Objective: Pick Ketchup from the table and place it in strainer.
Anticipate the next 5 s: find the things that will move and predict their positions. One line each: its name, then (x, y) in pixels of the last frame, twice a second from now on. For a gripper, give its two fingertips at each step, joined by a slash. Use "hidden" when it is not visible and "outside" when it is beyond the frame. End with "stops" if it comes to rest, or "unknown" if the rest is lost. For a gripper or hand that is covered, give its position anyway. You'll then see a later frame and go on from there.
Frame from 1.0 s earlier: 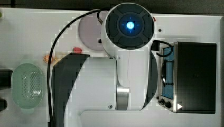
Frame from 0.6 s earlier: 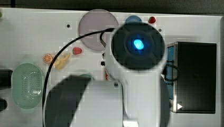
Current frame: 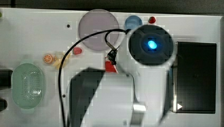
red ketchup bottle: (110, 73) (110, 73) (110, 73) (110, 73) (112, 73) (113, 69) (111, 62) (77, 56) (31, 76) (31, 84) (30, 88)
gripper: (134, 77)/(116, 62) (126, 79)/(109, 75) (123, 72)/(107, 73) (120, 73)/(106, 75) (117, 79)/(106, 80) (118, 75)/(108, 76) (120, 69)/(107, 70) (77, 67)/(61, 67) (29, 88)/(15, 88) (28, 96)/(10, 94) (48, 91)/(30, 85)

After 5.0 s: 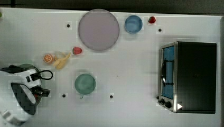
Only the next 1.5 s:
gripper: (46, 91)/(29, 86) (82, 74)/(63, 57) (141, 82)/(130, 60) (129, 85)/(117, 65)

